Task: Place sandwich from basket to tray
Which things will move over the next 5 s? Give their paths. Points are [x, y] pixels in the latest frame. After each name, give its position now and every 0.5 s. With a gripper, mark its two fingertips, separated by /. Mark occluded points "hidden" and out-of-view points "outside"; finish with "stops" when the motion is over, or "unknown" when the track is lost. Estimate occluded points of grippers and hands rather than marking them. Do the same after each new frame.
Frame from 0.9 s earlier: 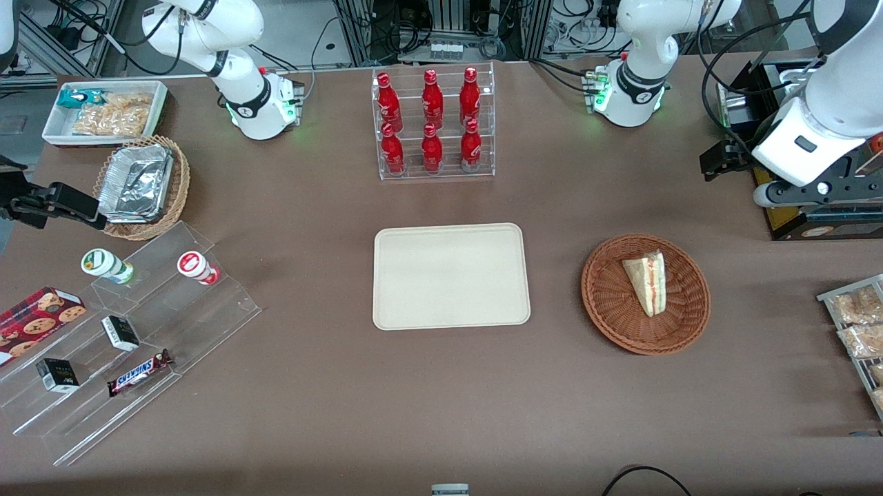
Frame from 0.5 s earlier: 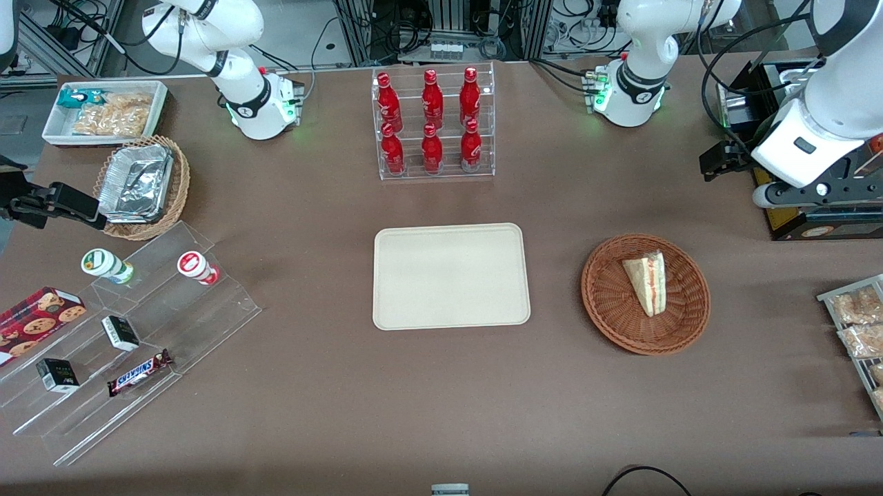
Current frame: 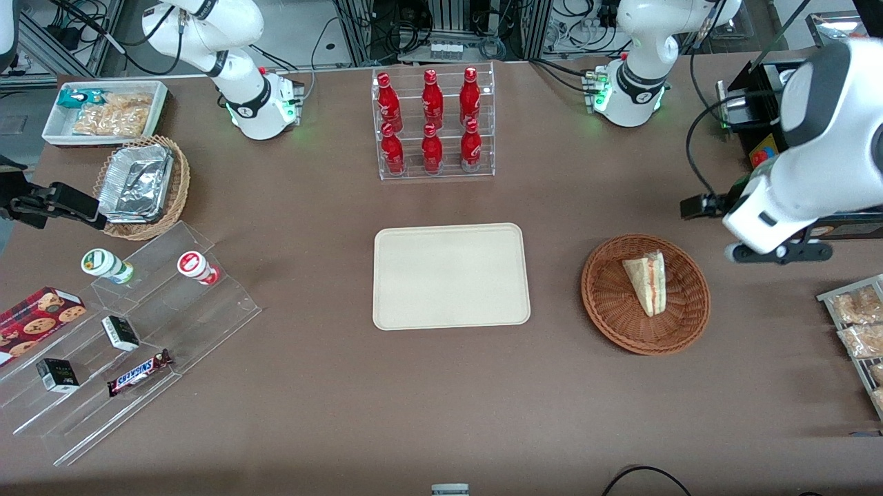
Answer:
triangular sandwich: [647, 282] [647, 282] [647, 282] [647, 282] [647, 283] [651, 291] [625, 300] [579, 309] [537, 314] [509, 304] [481, 294]
gripper: [688, 215]/[740, 213] [649, 273]/[688, 258] [638, 278]/[673, 262] [640, 273]/[674, 257] [632, 273]/[663, 257] [641, 273]/[654, 266] [650, 285]/[658, 283] [592, 288]/[599, 288] [537, 293]/[543, 293] [496, 279]/[503, 279] [479, 274]/[485, 274]

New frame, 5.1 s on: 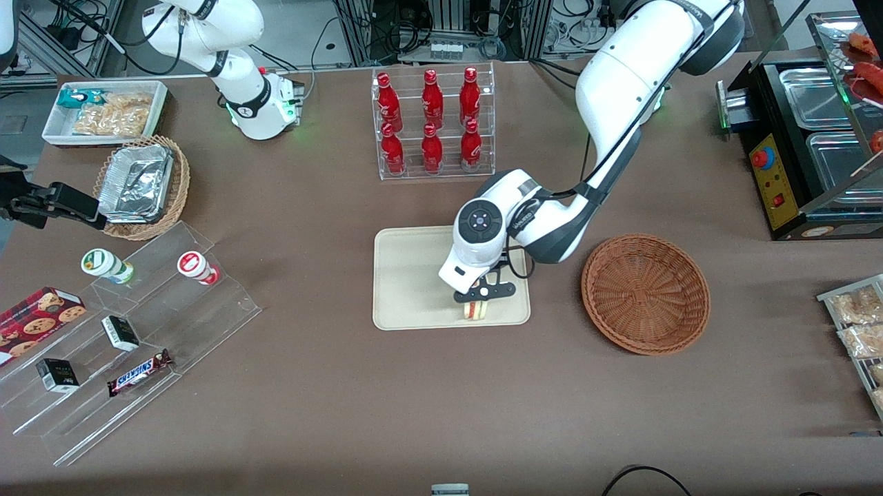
triangular sandwich: [475, 292] [457, 285] stops
gripper: [475, 273]/[481, 272] [455, 267]/[461, 266] [446, 266]/[459, 264] [436, 271]/[471, 264] [453, 289]/[491, 279] [525, 297]/[568, 277] [619, 255]/[672, 241] [688, 211]/[746, 203] [721, 170]/[783, 164] stops

